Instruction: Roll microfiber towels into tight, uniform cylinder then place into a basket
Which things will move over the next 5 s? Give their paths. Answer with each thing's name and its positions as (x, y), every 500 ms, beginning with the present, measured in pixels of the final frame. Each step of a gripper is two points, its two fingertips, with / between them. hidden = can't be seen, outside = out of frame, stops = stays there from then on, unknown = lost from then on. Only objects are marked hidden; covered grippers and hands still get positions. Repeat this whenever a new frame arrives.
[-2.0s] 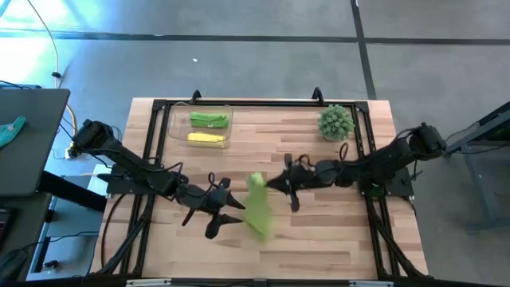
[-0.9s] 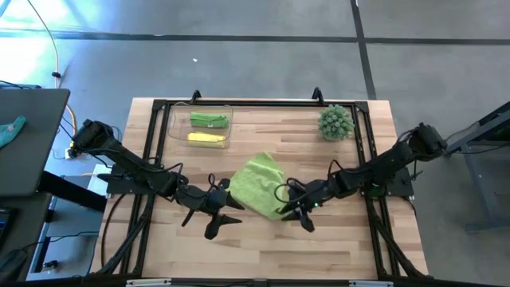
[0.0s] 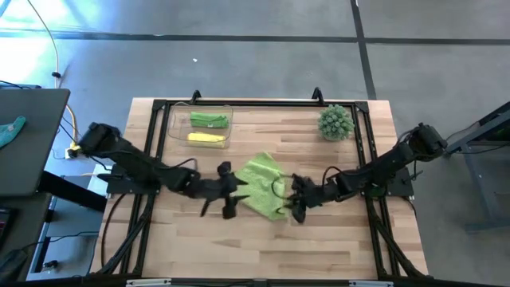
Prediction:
light green microfiber towel: (261, 186) (261, 186) (269, 188) (269, 193) (269, 194) (264, 201) (260, 202) (258, 208) (257, 213) stops
robot's left gripper: (249, 185)/(250, 196) (250, 178)/(253, 187) (248, 192)/(251, 200) (248, 206)/(250, 214) (248, 198)/(250, 205) (244, 211)/(246, 219) (244, 179)/(246, 187) (230, 186)/(233, 193) (228, 193)/(231, 201) stops
robot's right gripper: (283, 206)/(285, 200) (283, 193)/(287, 189) (284, 174)/(289, 169) (276, 162)/(281, 157) (276, 201)/(279, 196) (272, 188)/(275, 183) (275, 204)/(277, 197) (276, 205)/(277, 198) (274, 198)/(276, 191) (270, 215)/(269, 208) (281, 205)/(282, 198)

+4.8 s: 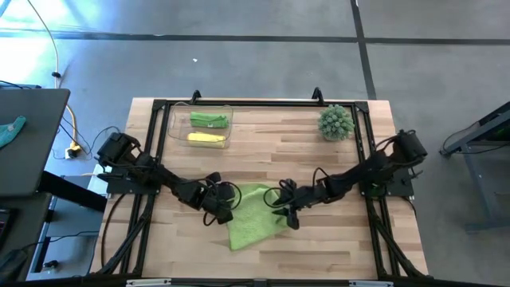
light green microfiber towel: (257, 214) (257, 214) (257, 214) (258, 214) (263, 212) (267, 210) (265, 214) (264, 218) (262, 225) stops
robot's left gripper: (228, 194)/(231, 201) (229, 193)/(231, 201) (229, 193)/(231, 201) (229, 193)/(232, 200) (236, 192)/(238, 200) (254, 190)/(255, 199) (268, 195)/(267, 204) (271, 190)/(270, 200) (261, 218)/(258, 223) (256, 211)/(256, 211) (256, 211)/(256, 211)
robot's right gripper: (272, 213)/(272, 206) (287, 201)/(290, 196) (283, 203)/(286, 199) (286, 204)/(286, 203) (289, 196)/(289, 196) (287, 205)/(287, 205) (277, 208)/(277, 208) (274, 212)/(274, 212) (276, 207)/(276, 207) (278, 207)/(278, 207) (285, 222)/(284, 215)

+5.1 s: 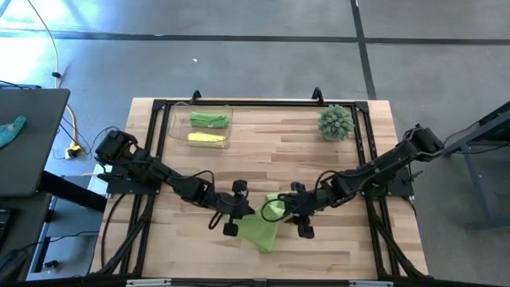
light green microfiber towel: (261, 223) (259, 222) (257, 222) (258, 211) (256, 208) (256, 207) (256, 207) (256, 207) (258, 208) (260, 209) (262, 210)
robot's left gripper: (255, 212)/(255, 212) (256, 213)/(256, 213) (259, 207)/(259, 207) (254, 177)/(254, 177) (247, 175)/(247, 175) (247, 175)/(247, 175) (247, 176)/(247, 176) (247, 176)/(247, 176) (247, 175)/(248, 177) (261, 180)/(261, 188) (257, 189)/(256, 196)
robot's right gripper: (285, 221)/(284, 214) (268, 223)/(268, 212) (261, 209)/(265, 199) (287, 184)/(290, 177) (266, 199)/(268, 193) (265, 196)/(266, 188) (266, 185)/(267, 177) (266, 180)/(266, 177) (269, 180)/(269, 180) (274, 182)/(274, 182) (276, 180)/(276, 180)

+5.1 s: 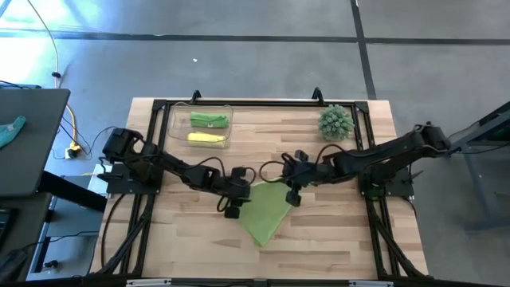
light green microfiber towel: (263, 210) (265, 209) (265, 207) (265, 205) (265, 187) (253, 155) (255, 171) (258, 158) (262, 161) (265, 183) (269, 189)
robot's left gripper: (252, 195)/(251, 201) (242, 205)/(241, 209) (242, 196)/(242, 201) (241, 195)/(241, 196) (233, 173)/(233, 173) (227, 149)/(227, 149) (228, 160)/(228, 160) (232, 126)/(232, 126) (232, 173)/(232, 173) (233, 209)/(233, 209) (238, 185)/(238, 185)
robot's right gripper: (277, 179)/(277, 179) (282, 178)/(282, 178) (287, 178)/(287, 178) (288, 178)/(288, 178) (290, 164)/(290, 164) (285, 154)/(285, 154) (281, 169)/(281, 169) (283, 141)/(283, 141) (280, 178)/(280, 178) (276, 220)/(276, 220) (283, 207)/(283, 206)

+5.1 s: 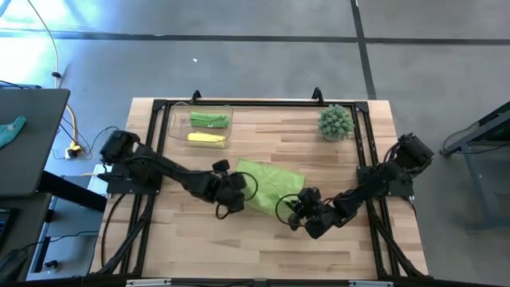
robot's left gripper: (239, 182)/(239, 182) (241, 170)/(241, 170) (246, 167)/(246, 167) (248, 167)/(248, 167) (248, 166)/(248, 166) (247, 163)/(247, 163) (247, 163)/(247, 163) (247, 163)/(247, 163) (244, 163)/(244, 163) (234, 153)/(236, 158) (241, 176)/(242, 181)
robot's right gripper: (285, 202)/(285, 202) (290, 189)/(290, 189) (291, 188)/(291, 188) (293, 186)/(293, 186) (294, 185)/(294, 185) (295, 181)/(295, 181) (303, 186)/(307, 183) (292, 186)/(295, 184) (291, 181)/(294, 179) (290, 181)/(294, 178) (289, 175)/(292, 173)

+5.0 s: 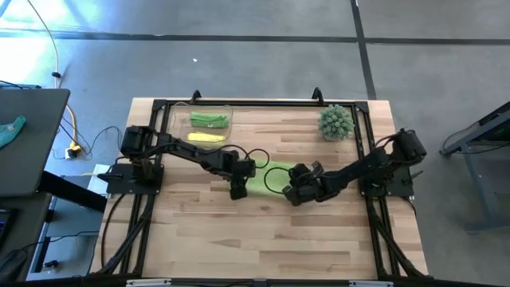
light green microfiber towel: (269, 179) (268, 186) (269, 192) (272, 189) (278, 194) (279, 195) (277, 198) (274, 202) (271, 205) (269, 208) (268, 209)
robot's left gripper: (241, 176)/(242, 181) (246, 202)/(247, 206) (252, 200)/(252, 206) (244, 197)/(245, 202) (264, 211)/(264, 216) (273, 189)/(273, 195) (269, 190)/(269, 195) (260, 204)/(262, 209) (260, 203)/(261, 209) (258, 211)/(257, 217) (252, 220)/(252, 226)
robot's right gripper: (289, 175)/(292, 173) (283, 198)/(286, 195) (288, 184)/(291, 181) (281, 163)/(284, 160) (299, 168)/(301, 164) (306, 190)/(309, 186) stops

